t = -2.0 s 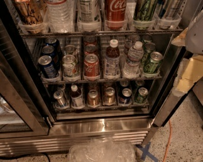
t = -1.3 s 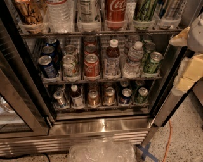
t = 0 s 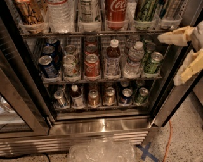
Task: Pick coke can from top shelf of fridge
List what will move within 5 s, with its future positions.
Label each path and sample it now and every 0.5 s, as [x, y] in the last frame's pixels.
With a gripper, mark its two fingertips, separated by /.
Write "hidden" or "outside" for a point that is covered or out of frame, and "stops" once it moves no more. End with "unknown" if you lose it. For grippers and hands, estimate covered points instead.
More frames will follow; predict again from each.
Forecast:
robot gripper: [159, 38]/[176, 84] [155, 36]/[173, 83] [150, 34]/[169, 82] [140, 42]/[163, 97] [135, 44]/[159, 98] [124, 41]/[142, 99] [119, 40]/[129, 99] [118, 36]/[121, 96] [126, 33]/[114, 87] [134, 30]/[111, 79] [137, 28]/[109, 76]

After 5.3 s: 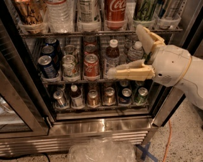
robot gripper: [139, 27]/[108, 73] [143, 27]/[107, 66] [148, 27]/[106, 58] [146, 25]/[103, 57] [142, 18]/[96, 51] [146, 18]/[98, 48] [147, 18]/[98, 47] [148, 15]/[98, 39] [152, 8]/[99, 27] [146, 8]/[96, 27] [141, 7]/[98, 22]

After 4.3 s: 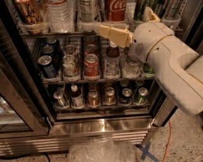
robot gripper: [147, 8]/[95, 28] [142, 7]/[97, 24] [137, 8]/[100, 21] [136, 6]/[103, 18] [139, 3]/[104, 15] [131, 6]/[99, 18] [130, 5]/[95, 17] [131, 3]/[94, 15] [132, 2]/[93, 15] [131, 1]/[90, 16] [130, 0]/[93, 13]

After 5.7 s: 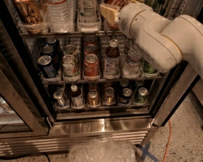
red Coca-Cola can: [116, 12] [116, 12] [116, 12] [116, 11] [115, 10] [114, 8] [114, 6] [116, 6] [118, 6] [116, 10] [114, 15]
robot gripper: [129, 0]/[101, 6] [129, 0]/[101, 6] [128, 0]/[102, 6] [128, 0]/[102, 6] [128, 0]/[101, 6] [127, 0]/[101, 5] [127, 0]/[101, 2] [129, 0]/[102, 1] [132, 0]/[103, 0] [130, 3]/[101, 6] [128, 5]/[98, 11]

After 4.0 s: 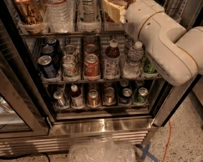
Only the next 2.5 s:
red Coca-Cola can: [118, 6] [116, 10] [114, 15] [111, 19] [107, 24] [105, 28]
robot gripper: [132, 0]/[103, 0] [130, 3]/[101, 6] [128, 5]/[98, 11] [125, 9]/[95, 17] [120, 16]/[91, 25] [117, 22]/[88, 30]

